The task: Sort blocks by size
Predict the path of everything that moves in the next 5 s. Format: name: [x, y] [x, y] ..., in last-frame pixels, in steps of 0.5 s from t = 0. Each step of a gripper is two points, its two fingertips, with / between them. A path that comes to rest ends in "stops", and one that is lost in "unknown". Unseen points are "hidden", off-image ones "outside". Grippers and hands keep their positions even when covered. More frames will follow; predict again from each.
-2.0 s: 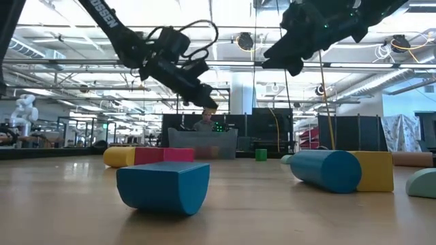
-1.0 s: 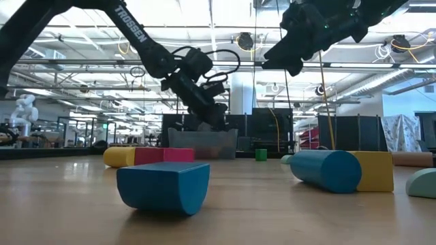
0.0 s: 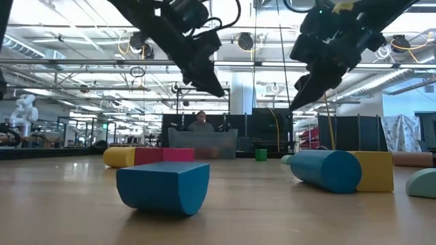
yellow cube: [368, 171] [368, 171] [368, 171] [368, 171] [368, 171] [367, 169] [348, 141] [306, 80] [285, 46] [276, 29] [270, 20]
blue cylinder: [326, 171] [326, 171] [326, 171] [326, 171] [326, 171] [324, 171] [293, 170] [219, 167] [162, 165] [114, 163] [74, 162]
robot's left gripper: [221, 95]/[223, 94] [212, 94]/[214, 91] [204, 100]/[208, 97] [223, 125]/[226, 119] [236, 114]/[238, 107] [236, 99]/[239, 96] [236, 95]/[234, 96] [269, 52]/[263, 58] [280, 33]/[271, 40] [284, 25]/[273, 42] [288, 16]/[283, 27]
robot's right gripper: [296, 103]/[291, 109] [320, 121]/[308, 128] [341, 109]/[321, 124] [365, 118]/[331, 132] [393, 177]/[347, 185] [359, 175]/[338, 178] [325, 120]/[312, 130] [289, 49]/[278, 68] [264, 32]/[255, 52] [257, 9]/[248, 32] [259, 1]/[249, 26]

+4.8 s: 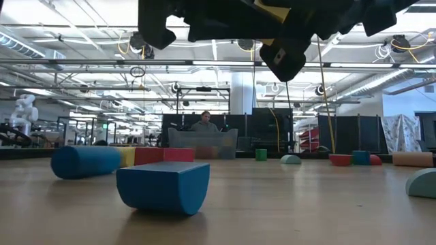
yellow cube: [271, 19] [267, 20] [260, 22] [240, 53] [220, 86] [214, 104] [216, 125] [219, 135] [224, 142] [224, 150] [224, 150]
blue cylinder: [86, 162] [57, 161] [39, 160] [52, 161] [74, 162] [95, 163] [116, 163] [154, 165] [199, 167] [235, 169] [296, 171]
robot's left gripper: [289, 13]/[282, 29] [286, 20]/[281, 29] [278, 26]/[278, 33] [255, 41]/[259, 47] [228, 93]/[231, 95] [218, 106]/[221, 106] [220, 129]/[224, 129] [223, 132]/[227, 131] [219, 133]/[226, 131] [213, 127]/[219, 124] [194, 112]/[196, 108]
robot's right gripper: [260, 2]/[249, 27] [256, 1]/[247, 26] outside/[244, 34] [288, 56]/[285, 72] [308, 123]/[306, 123] [304, 144]/[303, 140] [306, 134]/[305, 132] [319, 105]/[320, 104] [347, 114]/[350, 110] [347, 117]/[352, 112] [306, 107]/[309, 109]

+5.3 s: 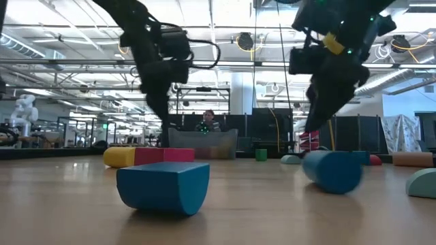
blue cylinder: [332, 171] [394, 174] stops
red rectangular block: [164, 159] [164, 159] [164, 159] [164, 159] [162, 159] [158, 159] [155, 159] [158, 116] [162, 72] [156, 64] [156, 63]
robot's left gripper: [166, 124]/[167, 118] [138, 128]/[137, 121] [132, 122]/[130, 110] [125, 91]/[111, 67] [112, 80]/[96, 52] [110, 79]/[92, 52] [111, 105]/[90, 90] [146, 95]/[125, 82] [170, 65]/[144, 65] [175, 64]/[157, 71] [175, 63]/[166, 69]
robot's right gripper: [309, 131]/[306, 132] [263, 109]/[251, 116] [236, 121]/[215, 126] [202, 138]/[177, 137] [192, 140]/[159, 138] [172, 174]/[144, 168] [167, 172]/[153, 170] [175, 129]/[165, 133] [166, 67]/[160, 83] [155, 50]/[151, 67] [171, 56]/[165, 80]

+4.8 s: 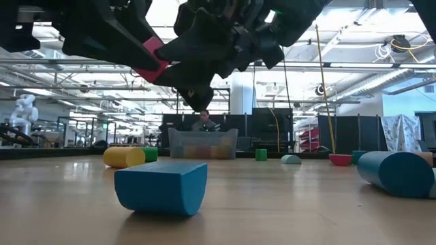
red rectangular block: [152, 60] [173, 81] [196, 101] [200, 103] [202, 118] [205, 129] [204, 137] [203, 146] [203, 150] stops
robot's left gripper: [173, 64]/[161, 70] [185, 76]/[183, 82] [205, 104]/[206, 108] [205, 101]/[207, 103] [207, 116]/[210, 117] [208, 127]/[210, 129] [205, 129]/[209, 131] [208, 109]/[213, 111] [214, 89]/[218, 88] [212, 96]/[217, 94] [213, 95]/[218, 93]
robot's right gripper: [157, 51]/[153, 70] [215, 102]/[212, 115] [269, 116]/[266, 122] [301, 145]/[298, 149] [289, 138]/[286, 143] [283, 135]/[282, 139] [282, 134]/[281, 139] [302, 132]/[302, 135] [349, 140]/[352, 139] [369, 133]/[374, 132] [400, 131]/[400, 129]

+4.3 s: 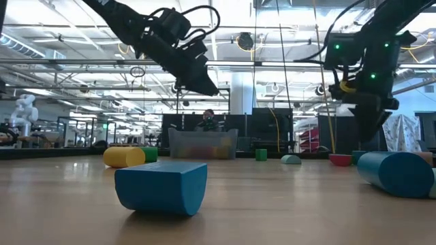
tan cylinder: [412, 159] [412, 159] [412, 159] [412, 159] [412, 159] [415, 159] [406, 150] [383, 127] [401, 102] [416, 81] hidden
robot's left gripper: [213, 94]/[218, 92] [213, 95]/[218, 93] [213, 95]/[218, 93] [211, 98]/[216, 96] [211, 98]/[216, 96] [211, 99]/[216, 97] [211, 98]/[216, 97] [211, 98]/[216, 96] [211, 99]/[216, 97] [207, 103]/[212, 102] [207, 104]/[211, 102]
robot's right gripper: [363, 143]/[368, 142] [395, 123]/[396, 121] [399, 142]/[399, 140] [405, 152]/[403, 150] [402, 152]/[403, 151] [415, 167]/[416, 165] [405, 164]/[406, 163] [379, 131]/[382, 131] [367, 97]/[370, 101] [424, 78]/[423, 85] outside

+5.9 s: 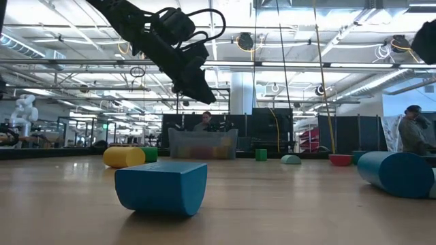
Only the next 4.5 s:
blue cylinder: [396, 174] [396, 174] [396, 174] [396, 174] [396, 174] [396, 174] [394, 174] [390, 175] [386, 175] [384, 175]
robot's right gripper: outside outside [392, 37]/[358, 51] [381, 134]/[343, 126] [377, 139]/[339, 130] [397, 146]/[357, 137] [407, 178]/[363, 169] [403, 157]/[353, 151] [384, 138]/[338, 144] [412, 195]/[362, 193]

